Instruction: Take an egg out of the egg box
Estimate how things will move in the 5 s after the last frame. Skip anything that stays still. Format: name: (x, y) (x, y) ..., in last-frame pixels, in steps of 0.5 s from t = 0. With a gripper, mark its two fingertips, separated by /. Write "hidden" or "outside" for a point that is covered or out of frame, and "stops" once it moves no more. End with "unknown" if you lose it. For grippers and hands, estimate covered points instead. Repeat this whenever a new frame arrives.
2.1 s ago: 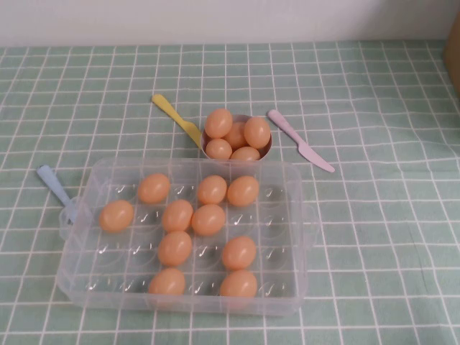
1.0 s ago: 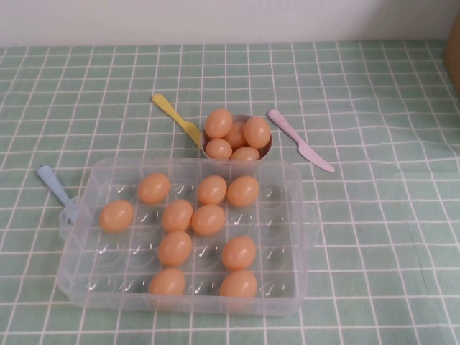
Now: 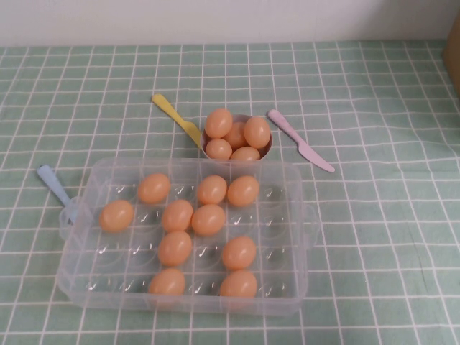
brown egg: (239, 253) (239, 253) (239, 253) (239, 253) (239, 253) (239, 253) (238, 253) (238, 254) (238, 254) (237, 254) (237, 241)
robot's right gripper: outside (422, 281)/(422, 281) (293, 259)/(293, 259) (247, 254)/(248, 254) (231, 260)/(259, 246) (221, 259)/(252, 241) (217, 262)/(253, 240) (215, 264)/(250, 242) (218, 267)/(253, 245) (218, 265)/(251, 243) (221, 260)/(246, 244)

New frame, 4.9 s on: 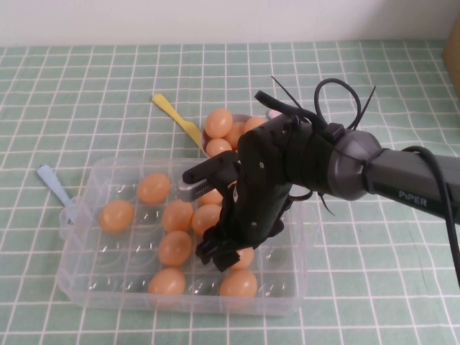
brown egg: (237, 254) (238, 190) (237, 145) (234, 131) (233, 134) (236, 146) stops
robot's right gripper: (221, 261)/(247, 245) (212, 207)/(241, 191) (222, 139)/(250, 133) (217, 129)/(243, 123) (218, 135)/(244, 129) (218, 143)/(249, 134) (227, 127)/(258, 118) (235, 109)/(255, 102) (292, 140)/(292, 140) (373, 211)/(374, 211) (404, 269)/(404, 269)

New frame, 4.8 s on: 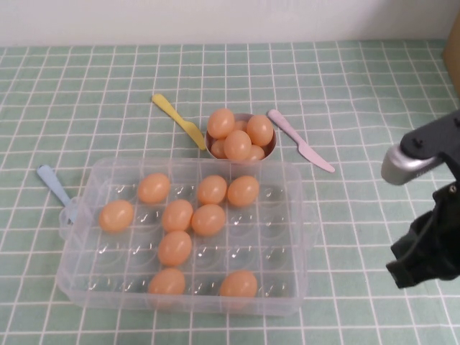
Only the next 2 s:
robot's right gripper: (400, 251)/(400, 251) (444, 270)/(444, 270) outside outside outside

